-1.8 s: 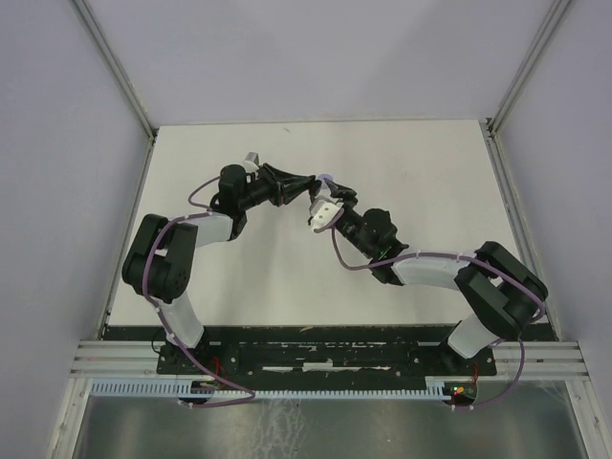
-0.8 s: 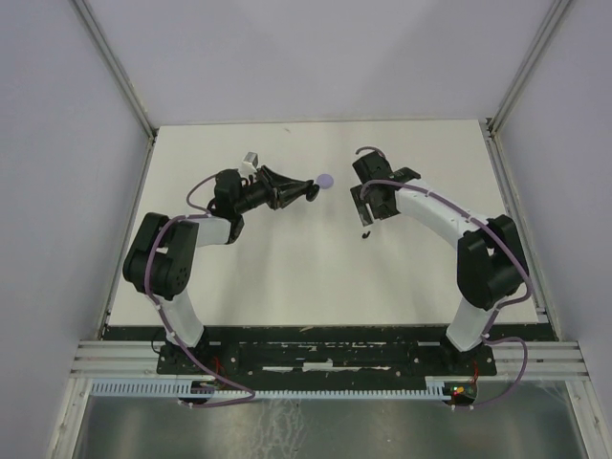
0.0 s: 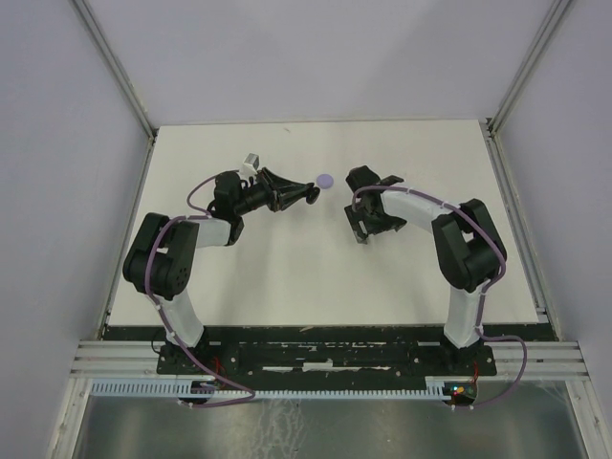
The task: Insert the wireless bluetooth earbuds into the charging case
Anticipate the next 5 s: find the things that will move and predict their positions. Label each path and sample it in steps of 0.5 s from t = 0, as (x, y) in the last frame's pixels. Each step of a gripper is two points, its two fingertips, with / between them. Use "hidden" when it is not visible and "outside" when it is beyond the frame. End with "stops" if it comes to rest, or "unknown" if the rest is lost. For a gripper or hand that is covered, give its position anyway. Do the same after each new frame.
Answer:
robot's right gripper: (367, 241)/(395, 230) (364, 236)/(392, 226) (364, 226)/(392, 217) (363, 223)/(390, 215) (359, 226)/(378, 221) (362, 228)/(372, 225) stops

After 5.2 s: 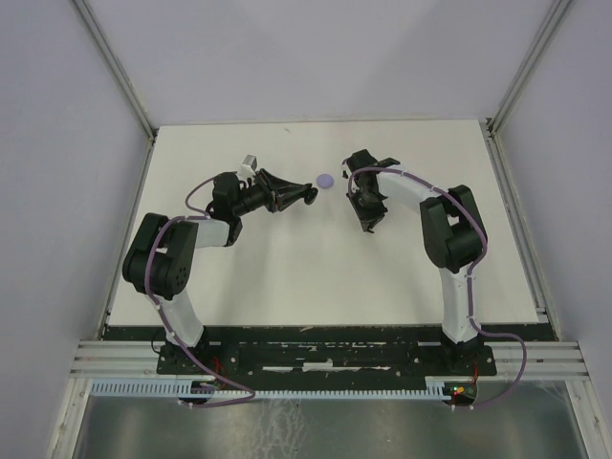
black charging case: (311, 195) (310, 195) (312, 197) (321, 200) (324, 195) (326, 194) stops
black earbud: (370, 230) (370, 230) (364, 205) (349, 175) (345, 169) (341, 175) (337, 181) (334, 185) stops
robot's left gripper: (305, 192)/(305, 188) (304, 192)/(304, 188) (306, 194)/(306, 190) (315, 197)/(316, 193) (318, 192)/(317, 188) (322, 190)/(322, 186) (323, 189)/(323, 185) (324, 189)/(324, 185) (324, 192)/(323, 188) (324, 189)/(324, 185) (325, 187)/(324, 183)
robot's right gripper: (365, 229)/(371, 227) (365, 228)/(369, 227) (360, 200)/(363, 199) (349, 171)/(351, 171) (346, 164)/(349, 164) (337, 174)/(339, 173) (332, 183)/(335, 182) stops

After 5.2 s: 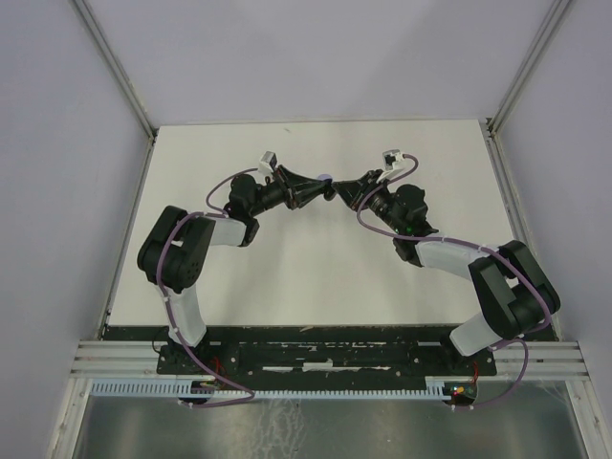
robot's right gripper: (334, 184)/(336, 183) (332, 186)/(348, 183) (345, 178)/(367, 177) (348, 195)/(378, 194) (336, 202)/(366, 198) (335, 200)/(364, 195) (337, 196)/(367, 191) (346, 212)/(375, 208) (326, 202)/(352, 192) (322, 191)/(349, 181) (336, 188)/(365, 178)

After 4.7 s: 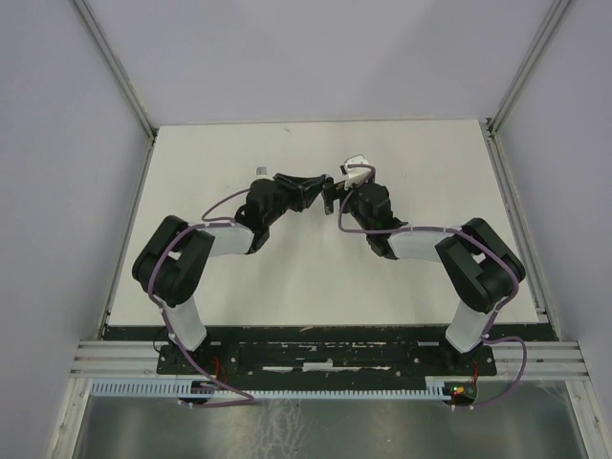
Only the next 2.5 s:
black charging case: (328, 183) (328, 188) (324, 205) (323, 213) stops
robot's left gripper: (323, 184)/(323, 179) (323, 184)/(322, 179) (317, 207)/(318, 203) (317, 215)/(320, 211) (310, 220)/(320, 208) (223, 208)/(239, 184)
robot's right gripper: (324, 190)/(352, 179) (348, 188)/(378, 179) (359, 182)/(391, 177) (359, 197)/(390, 193) (365, 198)/(396, 196) (400, 186)/(431, 196)

